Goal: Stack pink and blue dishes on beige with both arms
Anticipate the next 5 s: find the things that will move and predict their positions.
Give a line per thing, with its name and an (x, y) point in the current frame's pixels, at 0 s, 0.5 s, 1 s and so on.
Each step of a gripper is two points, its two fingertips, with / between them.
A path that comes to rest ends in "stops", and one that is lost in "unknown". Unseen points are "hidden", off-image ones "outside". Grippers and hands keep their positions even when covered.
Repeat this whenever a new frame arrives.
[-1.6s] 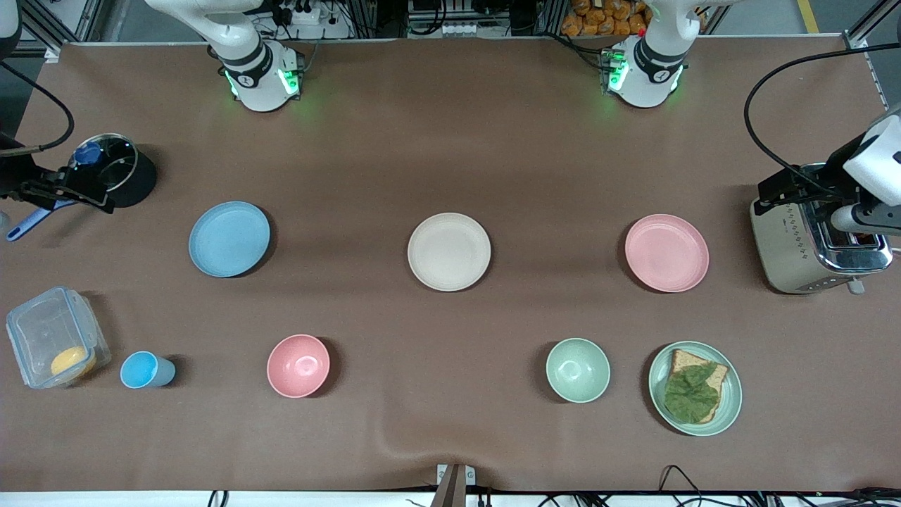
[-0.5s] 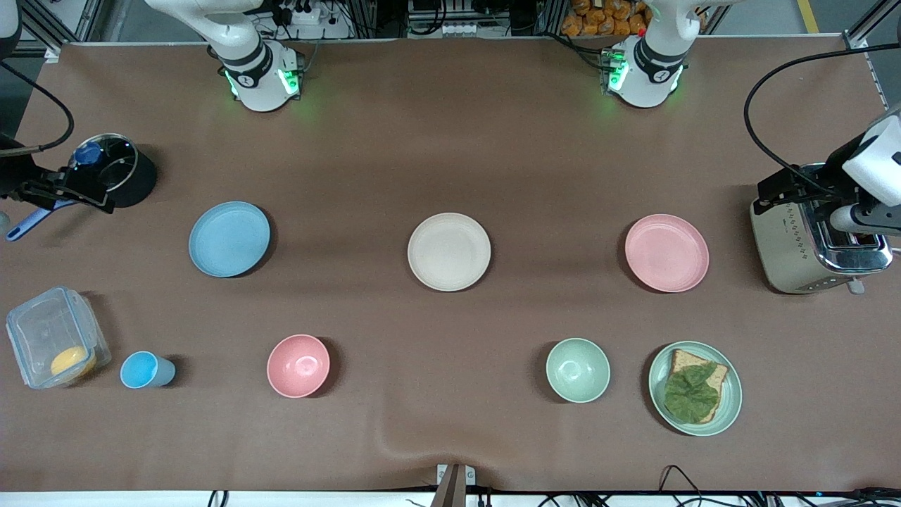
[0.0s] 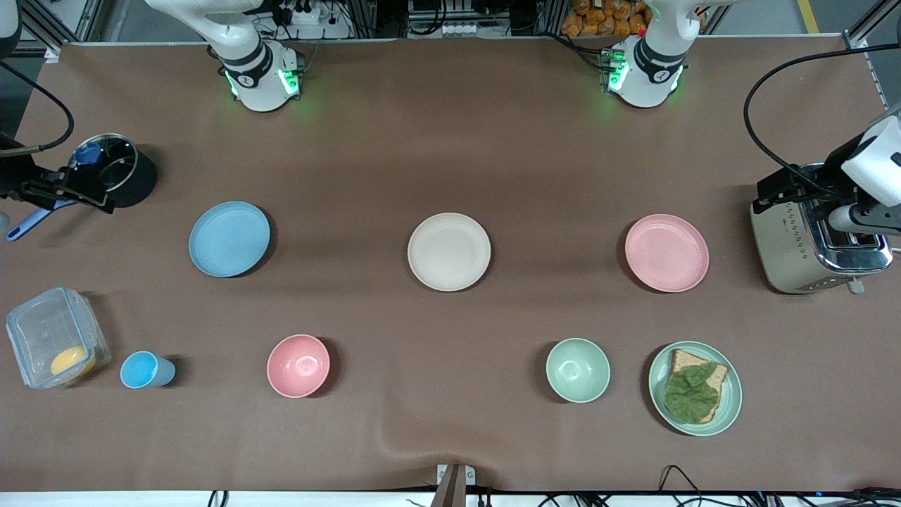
pink plate: (666, 252) (666, 252) (666, 252) (666, 252) (666, 252) (666, 252) (666, 252) (666, 252) (660, 262) (611, 262) (505, 247)
robot's left gripper: (757, 209)/(812, 215) (757, 209)/(812, 215) (756, 207)/(811, 213) (740, 215)/(791, 220) (716, 259)/(757, 261) (702, 263)/(735, 264) (704, 260)/(719, 261) (702, 260)/(711, 260) (700, 260)/(702, 260) (655, 264)/(657, 265) (541, 253)/(543, 254)
robot's right gripper: (57, 205)/(111, 208) (57, 205)/(111, 208) (57, 205)/(111, 208) (57, 206)/(111, 208) (59, 210)/(112, 213) (66, 217)/(114, 223) (96, 244)/(137, 246) (138, 240)/(169, 237) (169, 236)/(197, 231) (185, 237)/(210, 231) (202, 236)/(209, 234)

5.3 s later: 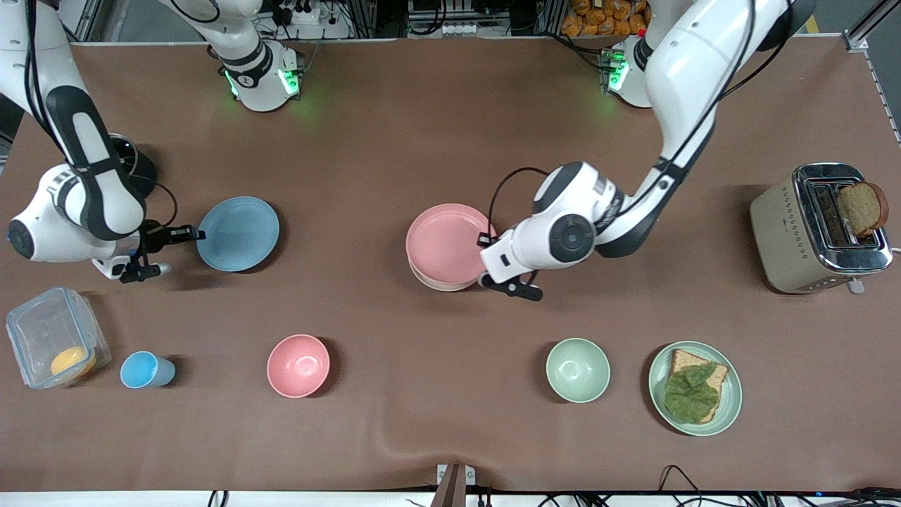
blue plate: (238, 234) (225, 235) (228, 239) (272, 249) (346, 253) (398, 241) (435, 234) (443, 243) stops
robot's left gripper: (491, 248)/(493, 249) (486, 254)/(488, 254) (475, 260)/(486, 264) (519, 286)/(559, 297) (649, 299)/(696, 300) (696, 264)/(750, 266) (717, 244)/(776, 246) (743, 233)/(801, 235) (772, 217)/(829, 216) (777, 215)/(834, 213) (779, 215)/(835, 213)
robot's right gripper: (202, 235)/(203, 235) (188, 239)/(189, 239) (190, 241)/(191, 241) (223, 247)/(223, 247) (303, 246)/(304, 246) (371, 226)/(372, 226) (395, 228)/(396, 228) (403, 234)/(405, 235) (397, 237)/(418, 238) (341, 262)/(376, 266) (222, 276)/(258, 281)

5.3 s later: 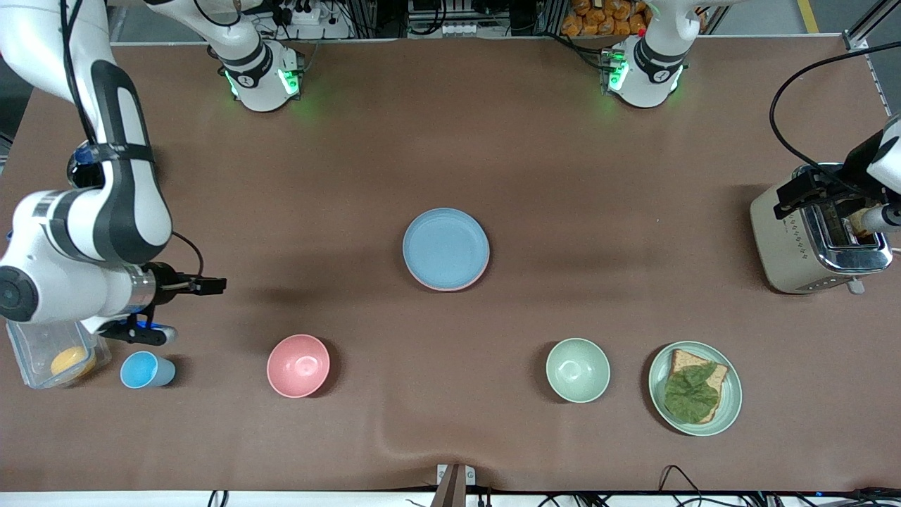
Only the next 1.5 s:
robot's right gripper: (182, 277)/(221, 283) (100, 244)/(146, 252) (63, 193)/(113, 200) (65, 203)/(117, 209)

